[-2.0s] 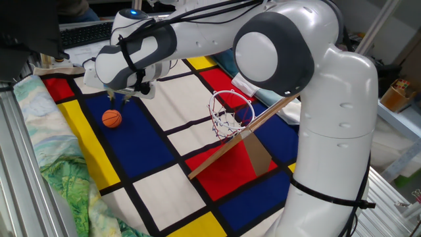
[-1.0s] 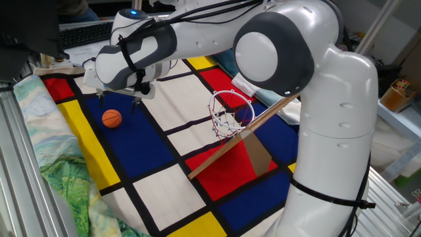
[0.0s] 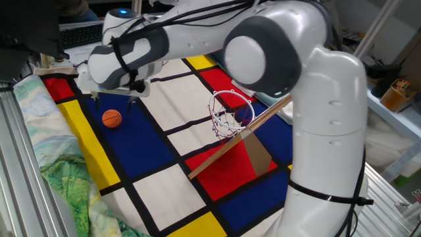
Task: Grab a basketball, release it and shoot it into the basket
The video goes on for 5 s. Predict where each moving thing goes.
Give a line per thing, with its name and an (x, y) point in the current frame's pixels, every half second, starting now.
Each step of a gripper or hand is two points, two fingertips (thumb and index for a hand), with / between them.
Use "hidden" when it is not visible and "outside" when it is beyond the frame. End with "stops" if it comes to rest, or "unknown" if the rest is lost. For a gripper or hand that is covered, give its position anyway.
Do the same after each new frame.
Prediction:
small orange basketball: (112, 118) (112, 118) (112, 118) (112, 118) (112, 120) (112, 120) (110, 119) (110, 119) (113, 114) (119, 104) (126, 103)
robot gripper: (97, 110)/(128, 113) (91, 113)/(124, 114) (93, 114)/(124, 115) (93, 117)/(125, 118) (95, 119)/(126, 120) (96, 119)/(125, 120) (100, 119)/(120, 119) (101, 119)/(119, 119) (104, 115)/(122, 114) (110, 105)/(128, 103) (116, 103)/(135, 102)

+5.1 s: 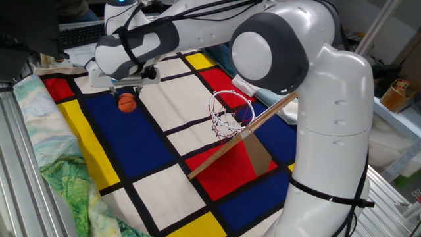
small orange basketball: (127, 103) (128, 103) (128, 102) (128, 102) (128, 101) (134, 97) (151, 88) (168, 80) (180, 82) stops
robot gripper: (118, 103)/(136, 101) (118, 103)/(137, 101) (118, 103)/(137, 101) (118, 103)/(137, 101) (119, 102)/(138, 101) (124, 98)/(144, 96) (141, 89)/(161, 87) (158, 81)/(178, 78) (170, 84)/(191, 82) stops

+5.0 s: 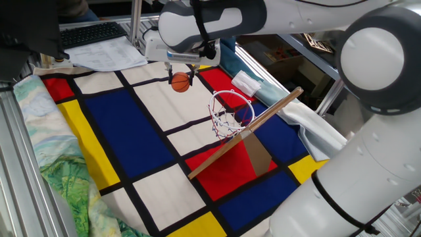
small orange basketball: (180, 82) (194, 78) (211, 73) (222, 71) (228, 77) (234, 84) (234, 86) (232, 87) (213, 89) (189, 91) (165, 92)
robot gripper: (170, 82)/(191, 84) (183, 78)/(204, 79) (200, 73)/(221, 74) (212, 71)/(233, 72) (218, 78)/(238, 78) (224, 85)/(244, 83) (224, 87)/(244, 85) (222, 89)/(242, 87) (220, 87)/(243, 85) (219, 85)/(244, 82) (217, 83)/(246, 79)

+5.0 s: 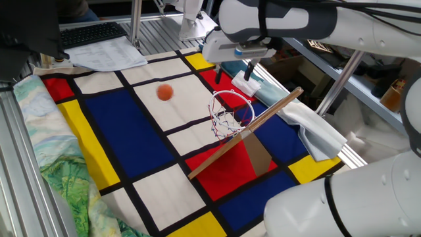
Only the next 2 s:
small orange basketball: (165, 92) (136, 79) (117, 65) (114, 61) (115, 61)
robot gripper: (217, 83)/(246, 79) (215, 78)/(243, 73) (212, 68)/(240, 63) (210, 60)/(237, 56) (209, 55)/(236, 51)
human hand: outside (117, 56)/(108, 63) (121, 60)/(114, 66) (117, 44)/(114, 49) (108, 19)/(109, 24)

